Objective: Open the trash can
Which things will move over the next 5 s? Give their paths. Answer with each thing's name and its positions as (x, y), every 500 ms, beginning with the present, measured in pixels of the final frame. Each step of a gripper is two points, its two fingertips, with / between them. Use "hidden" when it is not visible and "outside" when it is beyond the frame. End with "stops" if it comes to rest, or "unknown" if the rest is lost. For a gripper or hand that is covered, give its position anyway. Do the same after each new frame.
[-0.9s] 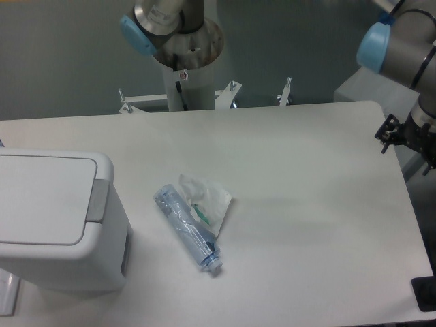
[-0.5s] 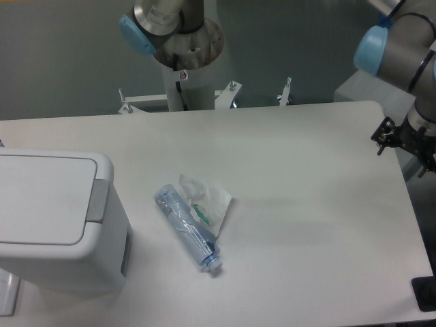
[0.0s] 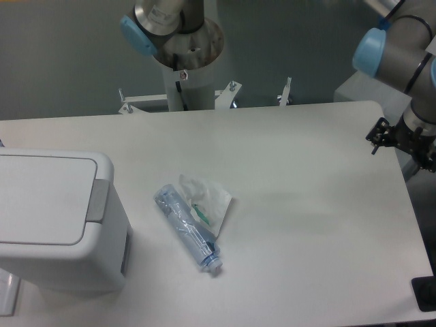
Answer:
white trash can lid: (45, 200) (45, 200) (45, 200) (45, 200) (45, 200) (45, 200) (45, 200) (45, 200) (45, 200) (43, 197) (38, 191)
gripper: (414, 173)/(376, 154) (404, 171)/(363, 161) (405, 181)/(363, 174) (389, 187)/(348, 186) (315, 203)/(270, 201) (231, 207)/(181, 200) (185, 214)/(135, 207) (165, 213)/(115, 205) (158, 209)/(108, 201) (155, 211)/(106, 203) (155, 212)/(106, 204)

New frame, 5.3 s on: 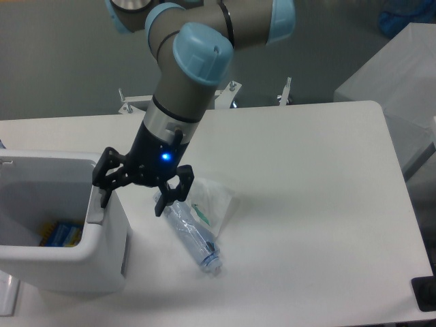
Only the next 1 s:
gripper: (155, 213)/(106, 205) (199, 206)/(145, 197) (354, 188)/(305, 189)

